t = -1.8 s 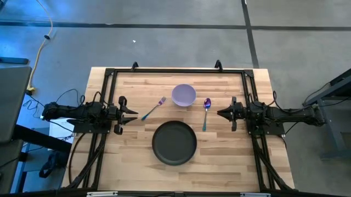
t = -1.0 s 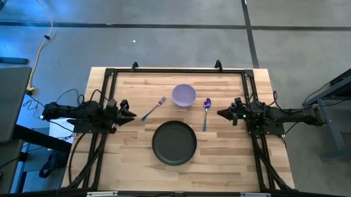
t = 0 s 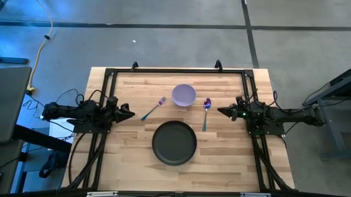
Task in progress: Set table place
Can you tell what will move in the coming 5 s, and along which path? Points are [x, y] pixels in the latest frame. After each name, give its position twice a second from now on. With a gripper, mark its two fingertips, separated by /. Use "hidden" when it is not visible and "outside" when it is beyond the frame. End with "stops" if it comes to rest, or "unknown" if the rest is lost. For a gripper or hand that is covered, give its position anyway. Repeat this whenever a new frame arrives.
robot's right gripper: [217, 109]/[217, 109] [217, 111]/[217, 111] [217, 110]/[217, 109] [217, 112]/[217, 112] [217, 110]/[217, 110] [218, 109]/[218, 107] [218, 109]/[217, 107] [218, 109]/[217, 107] [218, 106]/[218, 105] stops

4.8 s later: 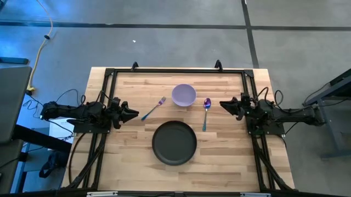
robot's right gripper: [220, 104]/[219, 102] [212, 102]/[212, 100] [200, 97]/[202, 96] [195, 90]/[197, 90] [192, 91]/[196, 89] [195, 89]/[200, 88] [193, 93]/[197, 92] [193, 91]/[198, 90] [191, 90]/[196, 89] stops

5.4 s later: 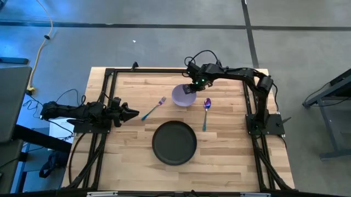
purple bowl: [184, 95] [183, 96] [183, 97] [184, 99] [183, 102] [183, 105] [183, 106] [183, 111] [181, 119] [179, 123] [177, 127]
robot's right gripper: [191, 93]/[194, 92] [193, 92]/[193, 92] [192, 92]/[192, 92] [194, 95]/[194, 95] [193, 97]/[193, 97] [192, 101]/[192, 101] [193, 100]/[193, 100] [193, 106]/[193, 106] [191, 114]/[191, 114] [189, 119]/[189, 119] [188, 124]/[188, 124]

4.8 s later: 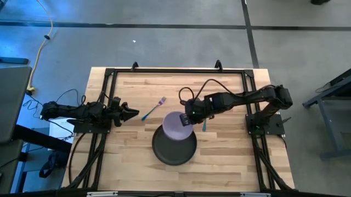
purple bowl: [178, 126] [176, 129] [176, 132] [173, 136] [174, 136] [175, 137] [173, 139] [173, 138] [174, 142] stops
robot's right gripper: [189, 122]/[189, 122] [188, 126]/[188, 126] [188, 129]/[188, 129] [185, 134]/[185, 134] stops

